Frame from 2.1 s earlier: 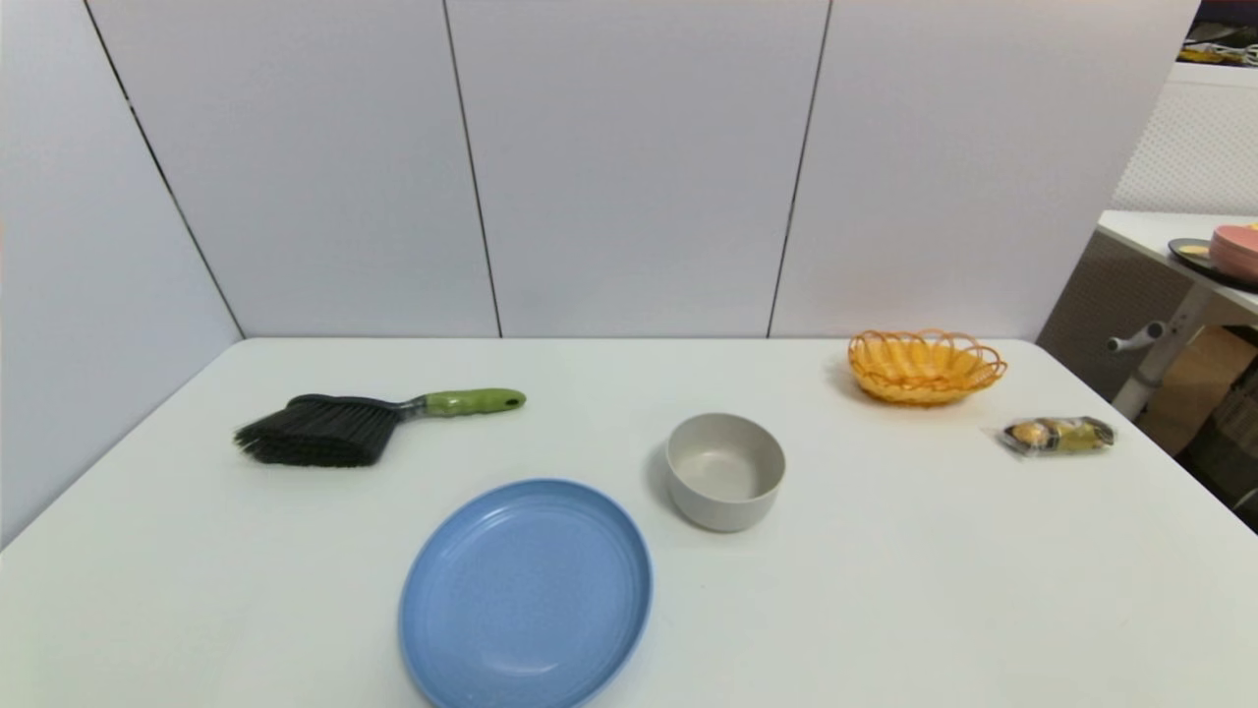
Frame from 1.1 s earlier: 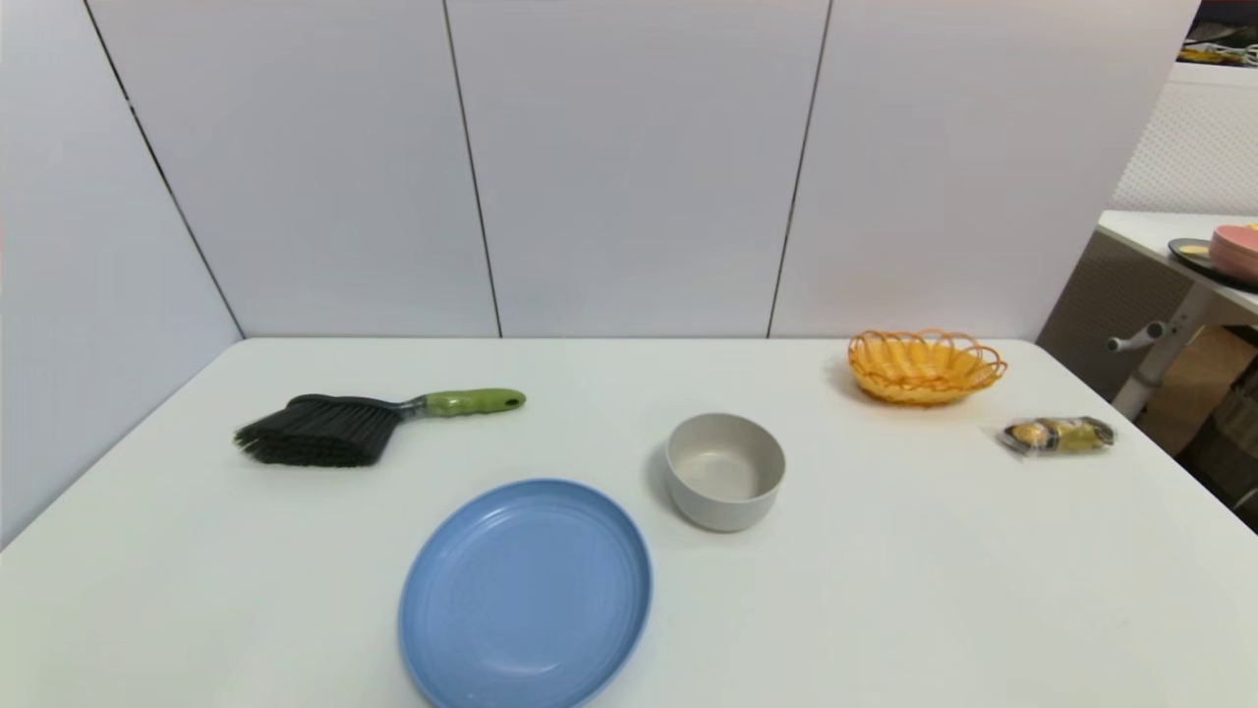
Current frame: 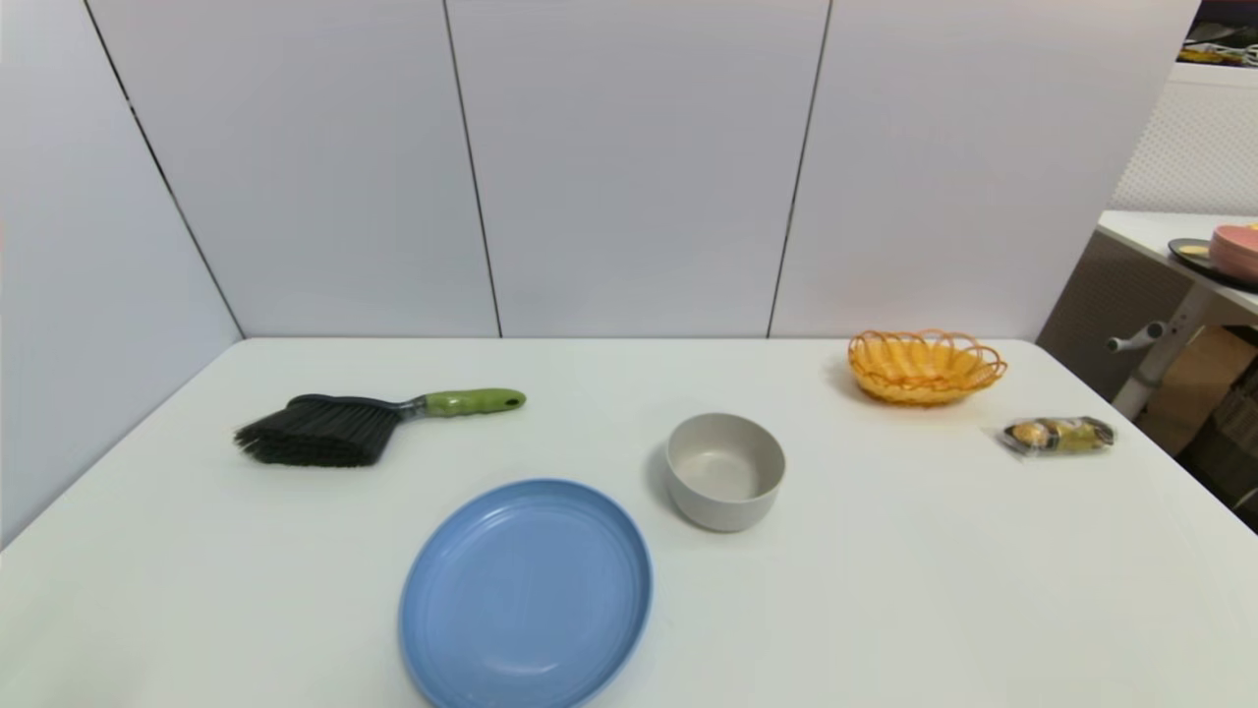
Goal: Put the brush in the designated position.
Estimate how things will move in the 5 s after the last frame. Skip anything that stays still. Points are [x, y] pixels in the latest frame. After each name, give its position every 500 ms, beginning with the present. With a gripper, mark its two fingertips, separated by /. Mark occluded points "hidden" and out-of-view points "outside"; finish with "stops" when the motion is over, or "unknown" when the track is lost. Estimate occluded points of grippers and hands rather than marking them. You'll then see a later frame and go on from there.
black brush with green handle: [366, 423] [366, 423] [366, 423] [366, 423] [366, 423] [366, 423] [366, 423] [366, 423] [366, 423] [366, 421] [374, 391]
robot's left gripper: outside outside [6, 38]/[150, 142] [187, 223]/[251, 343] [338, 330]/[316, 458] [394, 303]/[373, 403] [417, 334]/[406, 414] [427, 366]/[418, 438] [425, 360]/[430, 423] [433, 373]/[438, 400] [436, 391]/[437, 394]

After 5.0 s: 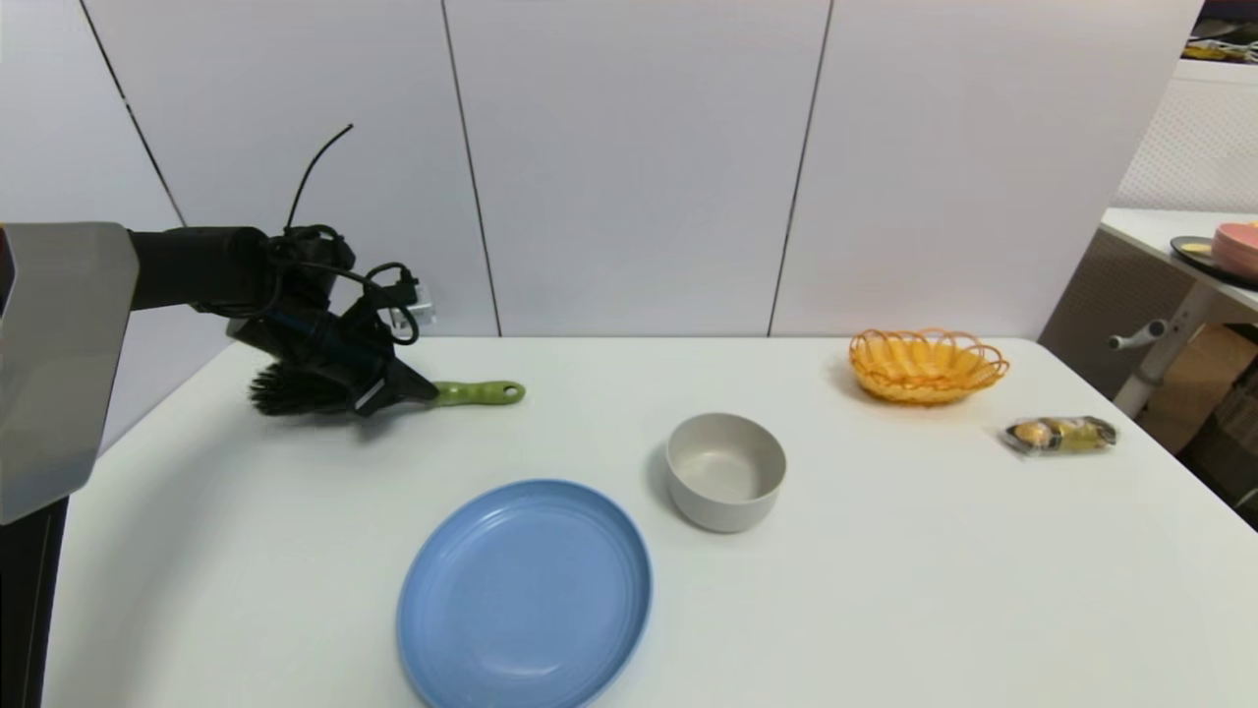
robot's left gripper: [436, 391]/[437, 394] [432, 371]/[438, 406] [434, 348]/[442, 399] [437, 357]/[445, 414] [435, 360]/[450, 412] [434, 354]/[456, 400] [432, 353]/[451, 404] [436, 356]/[453, 409] [438, 362]/[455, 414] [435, 359]/[454, 410] [429, 348]/[450, 397]

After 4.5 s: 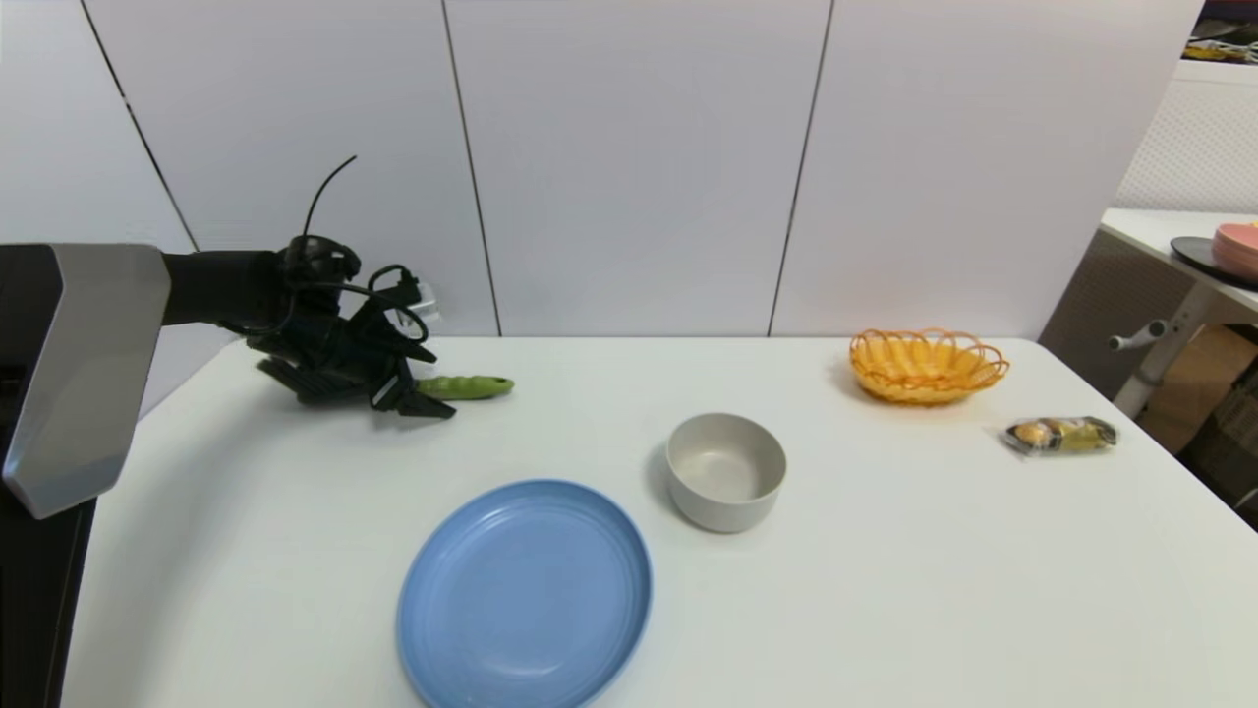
black brush with green handle: [370, 382] [370, 382] [370, 383] [358, 383] [345, 382] [350, 360] [376, 315] [406, 276] [447, 238] [528, 202] [646, 175]
robot's left gripper: [435, 358]/[454, 409] [429, 348]/[451, 398] [436, 363]/[449, 395] [442, 382]/[447, 395] [438, 377]/[443, 390] [412, 321]/[418, 336] [390, 268]/[397, 286] [388, 223]/[395, 244] [456, 180]/[462, 206] [537, 158]/[542, 191] [679, 118]/[687, 158]

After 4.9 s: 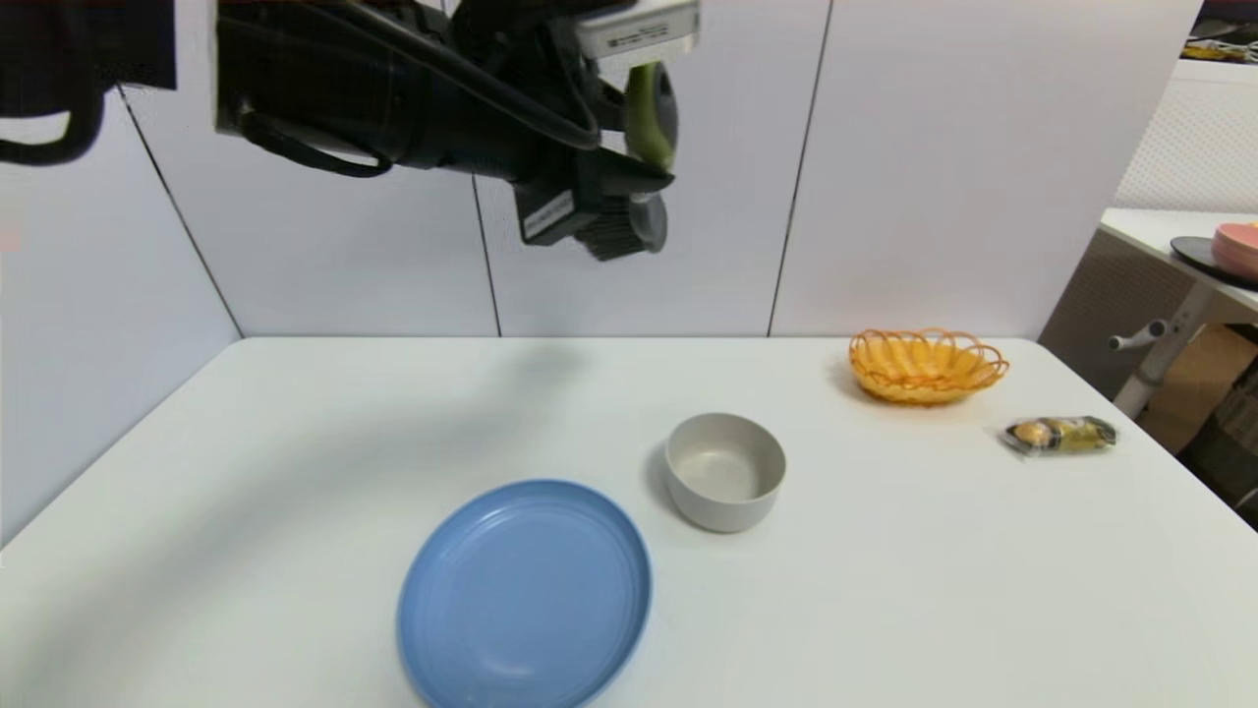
black brush with green handle: [633, 173] [734, 191] [835, 208] [890, 277] [917, 303] [941, 322] [958, 370] [964, 410] [964, 441] [958, 453] [936, 444]
robot's left gripper: [657, 119]/[665, 159] [816, 114]/[834, 154] [903, 145]/[924, 183] [964, 239]/[981, 277] [1003, 260]/[1020, 299] [1044, 268]/[1053, 309] [1086, 330]/[1094, 371] [1074, 369]/[1082, 408] [1058, 398]/[1073, 435] [1051, 410]/[1068, 446] [1022, 391]/[1031, 425]

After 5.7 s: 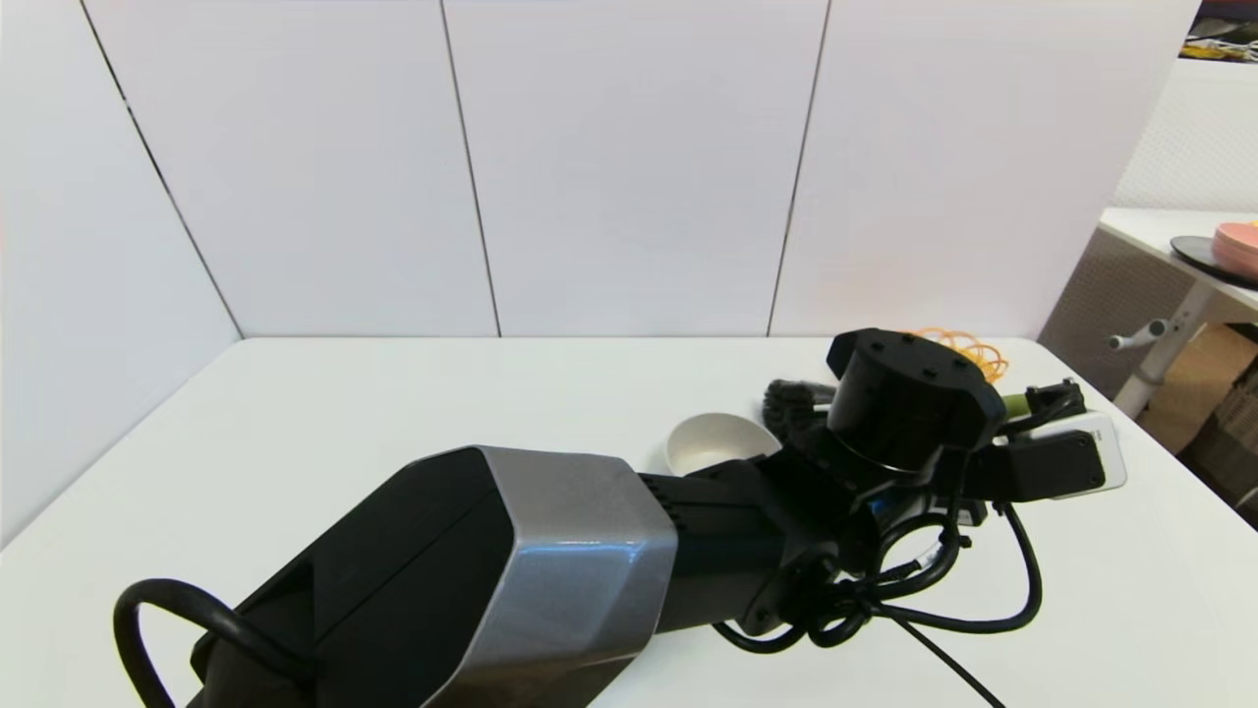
black brush with green handle: [884, 421] [869, 426] [871, 430] [868, 447] [865, 466] stops
robot's left gripper: [975, 388]/[983, 417] [956, 413]/[962, 442] [954, 420]/[960, 449] [950, 435]/[955, 467] [940, 404]/[955, 485] [934, 315]/[961, 421] [754, 55]/[830, 181] outside [127, 93]/[277, 168] outside/[96, 403] outside/[100, 687]

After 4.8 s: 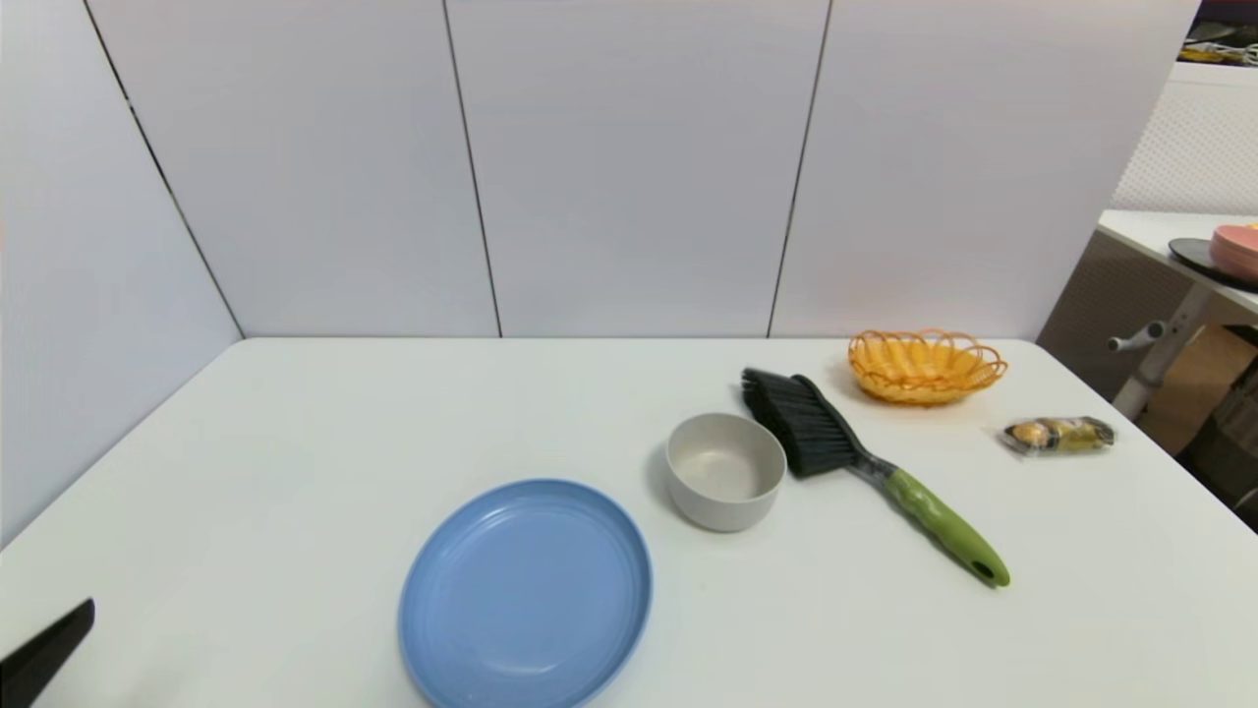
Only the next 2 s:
robot's left gripper: outside/[87, 583] outside outside stops

